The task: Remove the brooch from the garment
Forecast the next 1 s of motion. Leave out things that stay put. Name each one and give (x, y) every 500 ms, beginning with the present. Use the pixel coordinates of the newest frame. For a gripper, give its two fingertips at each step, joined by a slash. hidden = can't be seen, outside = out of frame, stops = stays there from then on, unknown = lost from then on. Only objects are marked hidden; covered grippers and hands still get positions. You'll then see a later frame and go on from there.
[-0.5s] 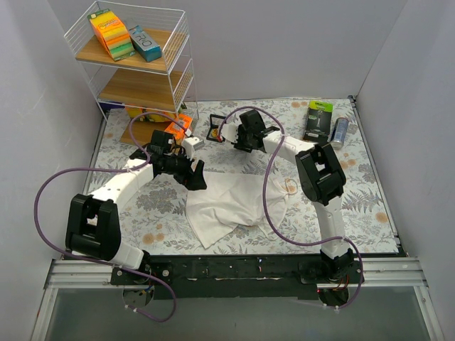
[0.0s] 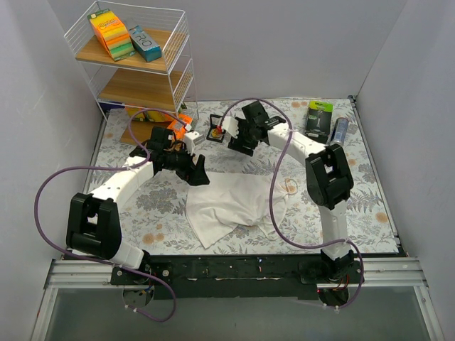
robot's left gripper: (198, 172)/(209, 182) (198, 165)/(213, 173) (192, 160)/(211, 164)
robot's right gripper: (242, 152)/(246, 136) (258, 129)/(277, 111) (287, 147)/(309, 132)

